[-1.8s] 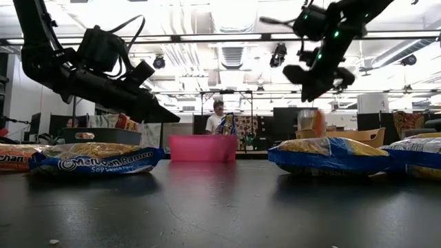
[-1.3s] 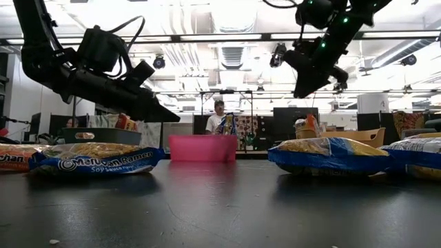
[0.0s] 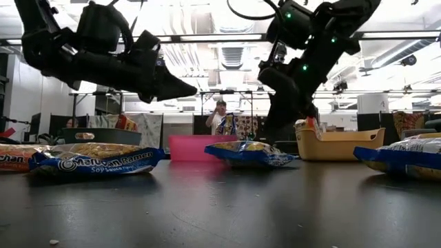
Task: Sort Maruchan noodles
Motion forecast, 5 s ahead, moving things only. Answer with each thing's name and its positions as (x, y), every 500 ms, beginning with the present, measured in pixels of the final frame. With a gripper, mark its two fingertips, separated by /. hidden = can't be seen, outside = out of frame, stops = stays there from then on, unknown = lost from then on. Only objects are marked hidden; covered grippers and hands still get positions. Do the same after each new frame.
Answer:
blue and yellow ramen packet: (249, 154) (252, 153) (254, 152) (256, 152) (258, 152) (259, 152) (259, 150) (259, 148) (257, 138) (255, 118) (254, 116)
left gripper: (196, 92)/(196, 90) (213, 118)/(213, 116) (231, 145)/(231, 143) (233, 155)/(232, 152) (231, 161)/(230, 158) (229, 164)/(229, 161) (229, 165)/(229, 162) (229, 166)/(229, 163) (229, 152)/(229, 149) (227, 113)/(227, 110) (226, 91)/(227, 87)
right gripper: (265, 128)/(274, 130) (273, 132)/(280, 133) (282, 135)/(287, 136) (277, 133)/(286, 138) (268, 129)/(283, 139) (261, 128)/(280, 140) (257, 132)/(276, 143) (253, 136)/(272, 146) (251, 128)/(267, 137) (252, 105)/(262, 112) (253, 103)/(261, 109)

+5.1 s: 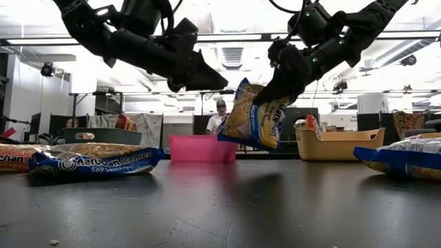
blue and yellow ramen packet: (254, 116) (254, 115) (254, 114) (253, 114) (251, 114) (237, 100) (208, 91) (205, 106) (210, 123) (210, 132) (211, 138)
left gripper: (226, 86)/(227, 83) (237, 85)/(236, 82) (247, 85)/(244, 81) (250, 84)/(247, 80) (251, 83)/(249, 79) (237, 69)/(235, 66) (207, 67)/(207, 65) (203, 88)/(205, 87) (210, 105)/(212, 104) (211, 113)/(216, 112) (208, 115)/(223, 115)
right gripper: (253, 103)/(261, 108) (253, 102)/(261, 107) (253, 101)/(261, 106) (253, 93)/(261, 98) (253, 84)/(261, 89) (260, 60)/(265, 68) (270, 47)/(271, 56) (272, 52)/(273, 61) (272, 55)/(272, 64) stops

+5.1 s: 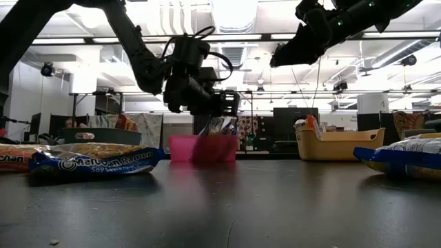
red and white ramen packet: hidden hidden hidden hidden hidden hidden hidden hidden (292, 151) (258, 151) (249, 152)
left gripper: (207, 115)/(225, 115) (205, 94)/(223, 97) (211, 83)/(224, 84) (219, 82)/(224, 81) (216, 90)/(218, 88) (213, 93)/(215, 91) (209, 91)/(211, 89) (204, 87)/(206, 85) (200, 84)/(202, 81) (203, 97)/(205, 94) (213, 118)/(220, 109)
right gripper: (271, 56)/(271, 65) (271, 56)/(271, 65) (271, 56)/(271, 65) (282, 69)/(286, 84) (350, 95)/(364, 109) (422, 122)/(429, 128) (389, 130)/(394, 134) (331, 134)/(336, 136) (272, 138)/(278, 139) (258, 135)/(263, 136) (263, 141)/(268, 142)

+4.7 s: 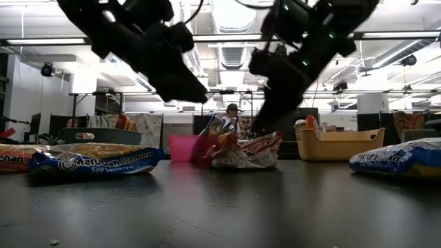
red and white ramen packet: (245, 152) (251, 153) (254, 153) (253, 154) (241, 146) (212, 126) (183, 106) (146, 89) (112, 90) (103, 104) (105, 116)
left gripper: (205, 103)/(207, 99) (219, 129)/(229, 115) (211, 147)/(238, 129) (212, 153)/(239, 135) (206, 144)/(228, 132) (189, 118)/(203, 110) (172, 92)/(179, 89) (138, 72)/(142, 71) (106, 73)/(110, 72) (100, 86)/(104, 85) (101, 100)/(110, 100)
right gripper: (253, 134)/(258, 135) (270, 146)/(274, 147) (275, 149)/(280, 150) (274, 149)/(279, 150) (271, 134)/(275, 136) (267, 99)/(270, 101) (263, 63)/(265, 66) (262, 51)/(263, 54) (264, 57)/(265, 59) (265, 61)/(266, 64) (265, 62)/(266, 65)

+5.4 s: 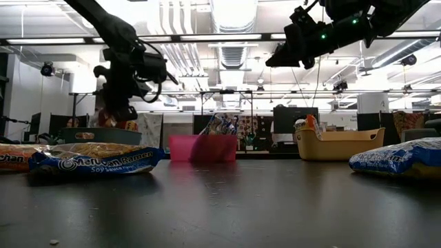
orange ramen packet: hidden hidden hidden hidden hidden (129, 151) (175, 154) (196, 155) (226, 156) (233, 156) (231, 155)
left gripper: (101, 110)/(114, 112) (110, 110)/(121, 113) (139, 107)/(147, 110) (131, 132)/(140, 135) (127, 149)/(132, 149) (140, 143)/(145, 142) (160, 129)/(164, 128) (179, 141)/(182, 140) (204, 136)/(207, 134) (215, 142)/(218, 140) (214, 148)/(218, 145)
right gripper: (265, 63)/(267, 65) (265, 63)/(267, 66) (265, 63)/(267, 66) (265, 63)/(267, 66) (265, 63)/(267, 66) (265, 63)/(267, 66) (265, 63)/(267, 66) (267, 69)/(268, 72) (275, 79)/(277, 82) (278, 106)/(282, 110) (264, 130)/(275, 137)

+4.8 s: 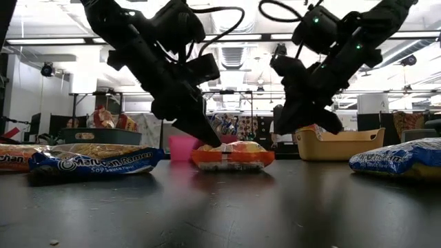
orange ramen packet: (233, 156) (229, 153) (225, 149) (224, 147) (225, 144) (229, 145) (240, 154) (246, 154) (247, 152) (248, 152) (244, 147)
left gripper: (216, 147)/(220, 145) (212, 149)/(215, 146) (206, 149)/(209, 146) (205, 150)/(208, 147) (201, 135)/(204, 132) (197, 80)/(198, 78) (200, 58)/(202, 55) (213, 134)/(216, 131) (219, 153)/(222, 150) (221, 155)/(224, 151) (221, 157)/(224, 153)
right gripper: (274, 132)/(281, 135) (249, 125)/(266, 140) (235, 130)/(254, 158) (229, 132)/(249, 152) (225, 128)/(244, 140) (236, 107)/(248, 115) (262, 93)/(268, 101) (285, 119)/(299, 130) (271, 125)/(291, 145) (258, 131)/(281, 159) (243, 128)/(263, 155)

